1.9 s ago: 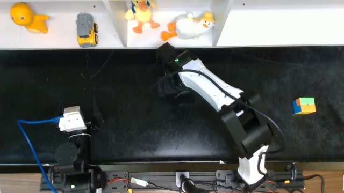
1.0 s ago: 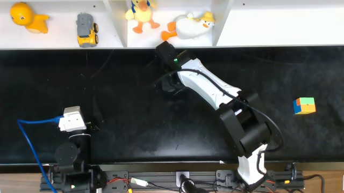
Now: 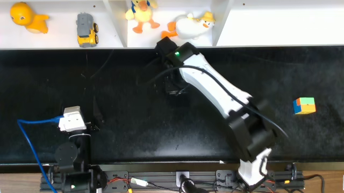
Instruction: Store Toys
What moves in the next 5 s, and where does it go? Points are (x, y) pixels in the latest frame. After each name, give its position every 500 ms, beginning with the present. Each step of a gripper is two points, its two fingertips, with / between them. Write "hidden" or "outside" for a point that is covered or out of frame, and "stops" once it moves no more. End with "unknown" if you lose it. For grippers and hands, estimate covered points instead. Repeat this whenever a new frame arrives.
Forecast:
yellow rattle drum with wooden handle: hidden hidden (253, 40) (247, 33) (243, 35) (241, 38) (246, 26) (242, 23) (241, 25) stops
robot's right gripper: (176, 91)/(180, 91) (207, 84)/(211, 84) (245, 61)/(248, 62) (243, 46)/(247, 45) (241, 46)/(244, 46) (240, 53)/(244, 52) (245, 40)/(248, 40) (241, 37)/(244, 36) (230, 39)/(255, 35) (235, 51)/(262, 52) (256, 69)/(284, 84)

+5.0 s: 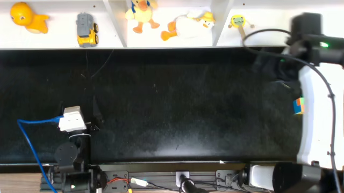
multicolored puzzle cube: (304, 106) (304, 106) (304, 106) (304, 106) (304, 106) (304, 106) (304, 106) (306, 87) (309, 63) (312, 39) (313, 39)
robot's right gripper: (256, 69)/(284, 84) (316, 84)/(331, 112) (310, 91)/(320, 117) (318, 87)/(327, 114) (309, 94)/(318, 120) (301, 91)/(310, 115) (297, 95)/(306, 115) (301, 97)/(306, 108) (316, 69)/(324, 80) (302, 36)/(316, 40) (301, 36)/(316, 38)

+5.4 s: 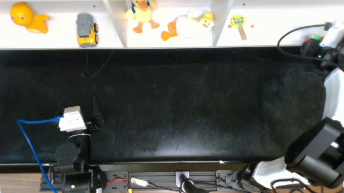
multicolored puzzle cube: (314, 44) (318, 25) (313, 21) (308, 23) (310, 20) (308, 23) stops
robot's right gripper: (304, 44)/(317, 47) (307, 29)/(322, 29) (300, 23)/(314, 23) (298, 23)/(312, 23) (302, 19)/(315, 19) (295, 18)/(320, 20) (297, 21)/(323, 27) (256, 26)/(286, 22) (247, 57)/(280, 50) (248, 92)/(283, 85) (246, 101)/(280, 95)

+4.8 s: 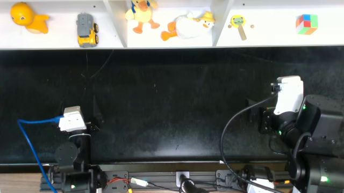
robot's right gripper: (246, 101)/(279, 95) (246, 101)/(280, 95) (242, 91)/(275, 86) (237, 96)/(264, 96) (240, 95)/(266, 96) stops

